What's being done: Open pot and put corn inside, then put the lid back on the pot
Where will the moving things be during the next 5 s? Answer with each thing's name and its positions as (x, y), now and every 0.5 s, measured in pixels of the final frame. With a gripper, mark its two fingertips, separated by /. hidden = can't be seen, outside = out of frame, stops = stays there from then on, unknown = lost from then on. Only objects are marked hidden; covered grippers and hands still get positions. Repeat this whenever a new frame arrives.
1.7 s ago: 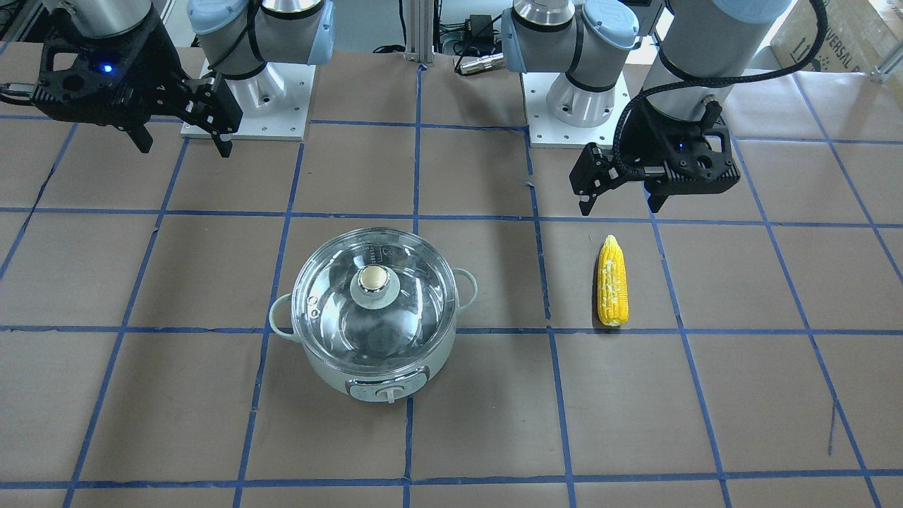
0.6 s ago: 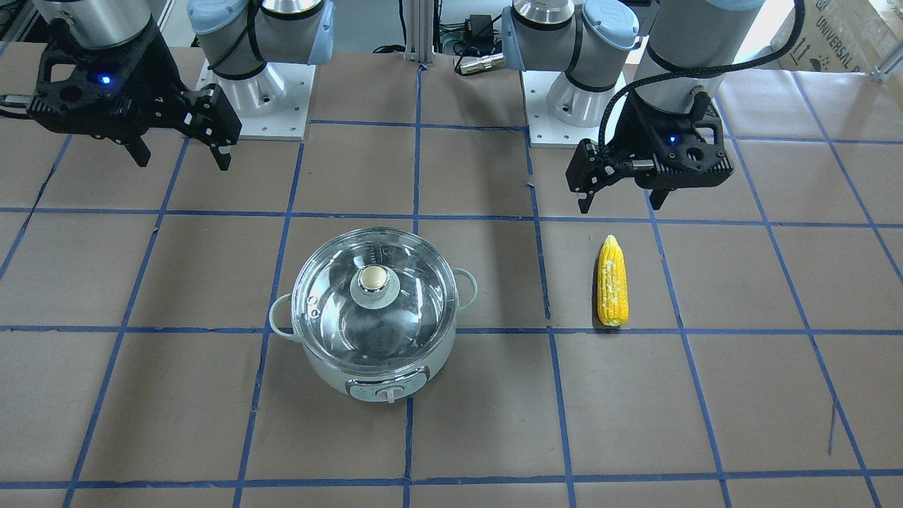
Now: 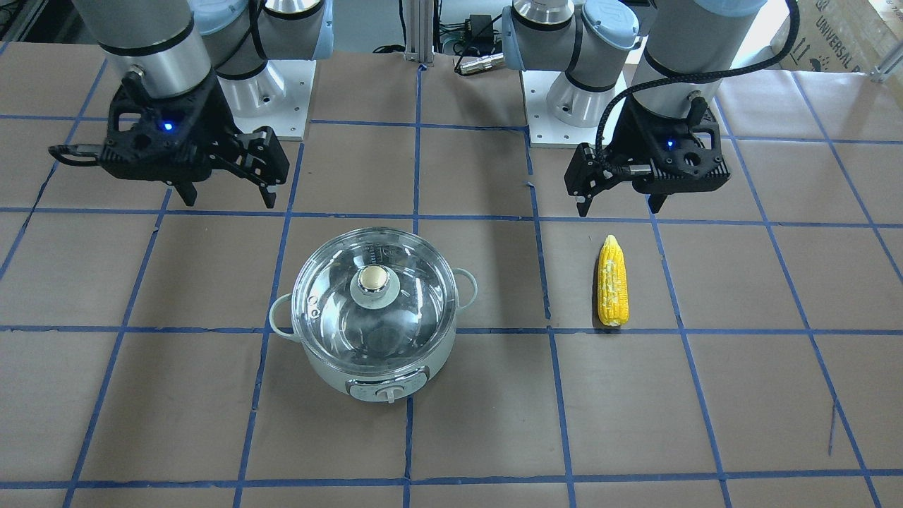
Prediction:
robot's left gripper: (649, 209)/(584, 213) (649, 206)/(583, 209) (649, 208)/(583, 211) (649, 209)/(584, 212) (651, 211)/(586, 214) (652, 214)/(586, 217) (651, 216)/(586, 220) (646, 215)/(581, 217) (636, 239)/(574, 240) (649, 271)/(592, 270) (636, 288)/(584, 286)
robot's right gripper: (267, 203)/(193, 200) (333, 247)/(262, 246) (389, 270)/(323, 271) (398, 269)/(335, 271) (398, 270)/(342, 272) (393, 270)/(349, 272) (390, 272)/(354, 274) (394, 276)/(354, 277) (396, 280)/(353, 282) (393, 286)/(356, 287) (391, 285)/(357, 287)

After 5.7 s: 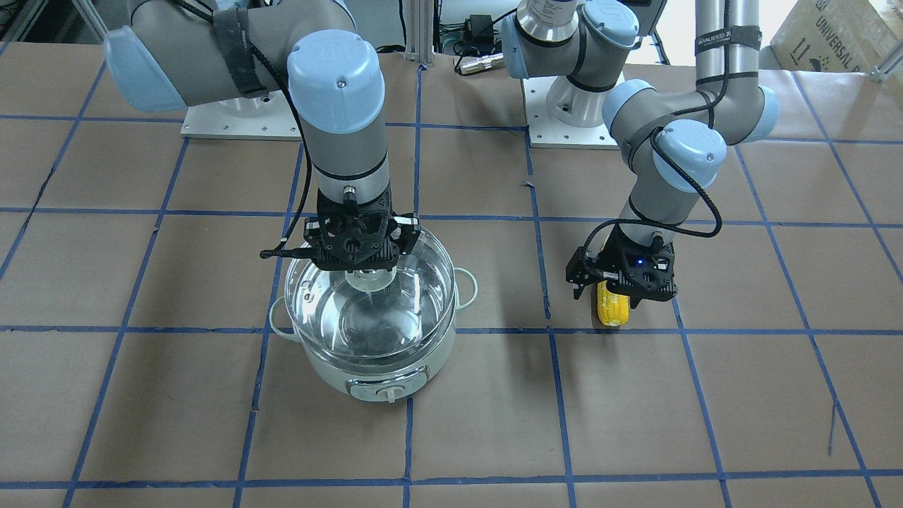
glass pot lid: (370, 289) (292, 283) (215, 277) (190, 268) (185, 257) (184, 243) (183, 228) (181, 216) stops
yellow corn cob: (611, 281) (611, 281) (611, 281) (611, 281) (611, 281) (611, 281) (611, 281) (611, 281) (608, 282) (600, 262) (591, 243)
robot's left gripper: (629, 305)/(578, 297) (639, 305)/(588, 296) (643, 304)/(592, 293) (642, 303)/(591, 292) (639, 301)/(589, 289) (639, 295)/(591, 284) (643, 291)/(596, 282) (639, 289)/(593, 281) (621, 291)/(601, 287) (624, 280)/(615, 279) (611, 238)/(601, 238)
robot's right gripper: (386, 268)/(351, 270) (352, 246)/(314, 247) (229, 251)/(184, 250) (198, 240)/(153, 237) (198, 235)/(154, 233) (190, 231)/(145, 228) (200, 208)/(158, 205) (194, 193)/(152, 189) stops

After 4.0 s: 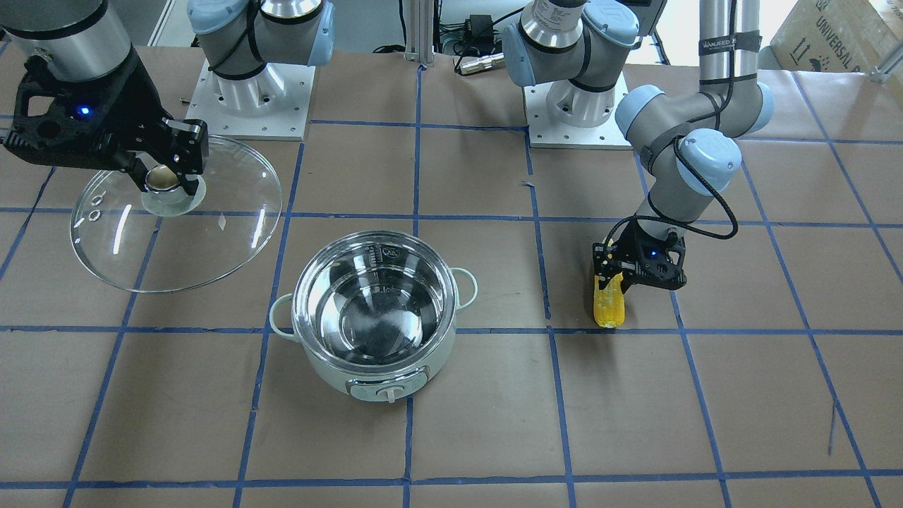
yellow corn cob: (608, 282) (600, 262) (591, 243) (577, 228) (524, 246) (472, 264) (434, 281) (399, 297) (381, 302) (381, 307) (383, 311)
robot's left gripper: (621, 291)/(601, 287) (624, 280)/(615, 279) (611, 238)/(601, 238) (590, 220)/(578, 221) (552, 229)/(540, 230) (479, 256)/(466, 258) (435, 267)/(422, 268) (404, 290)/(391, 290) (388, 297)/(375, 298) (382, 301)/(372, 302) (402, 298)/(358, 304)

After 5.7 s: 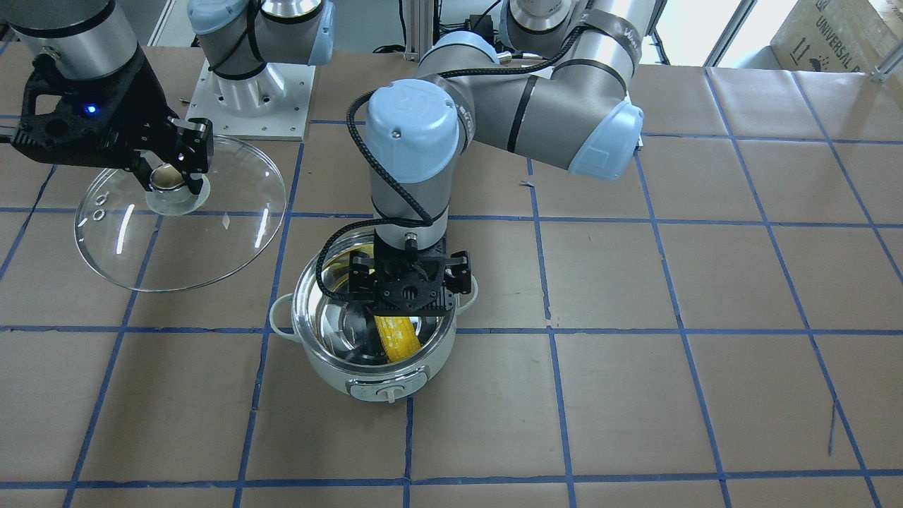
glass pot lid: (181, 213) (228, 228) (275, 243) (321, 258) (358, 278) (370, 286) (372, 289) stops
robot's left gripper: (444, 305)/(380, 305) (537, 287)/(473, 282) (619, 231)/(553, 227) (659, 209)/(591, 205) (667, 186)/(599, 181) (662, 184)/(595, 177) stops
robot's right gripper: (194, 190)/(153, 187) (220, 190)/(179, 187) (295, 208)/(256, 205) (338, 235)/(301, 233) (378, 259)/(343, 259) (389, 272)/(356, 273) (393, 277)/(360, 279) (390, 280)/(357, 283) stops

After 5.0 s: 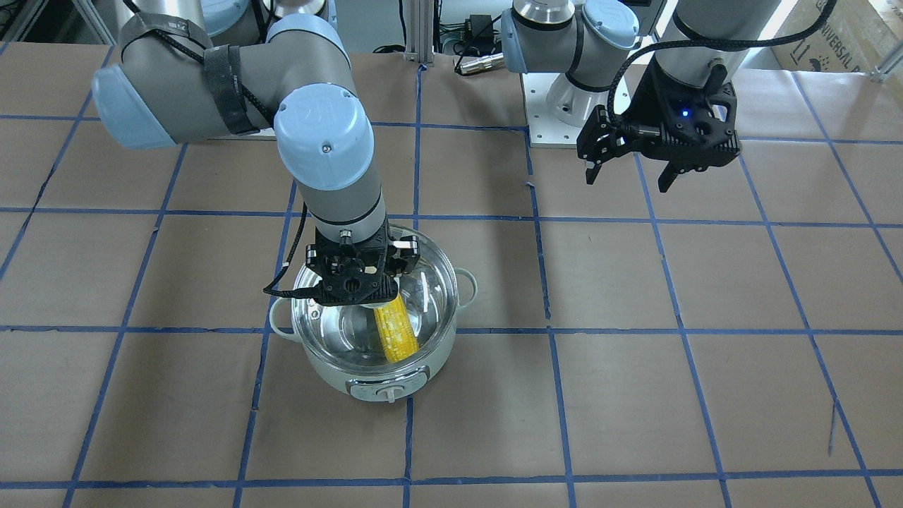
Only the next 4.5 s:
robot's right gripper: (389, 283)/(356, 285) (388, 283)/(354, 286) (383, 284)/(350, 287) (388, 282)/(348, 286) (395, 282)/(332, 288) (332, 298)/(260, 298) (242, 242)/(165, 239) (231, 178)/(159, 174) (235, 165)/(161, 162) (244, 173)/(171, 171)

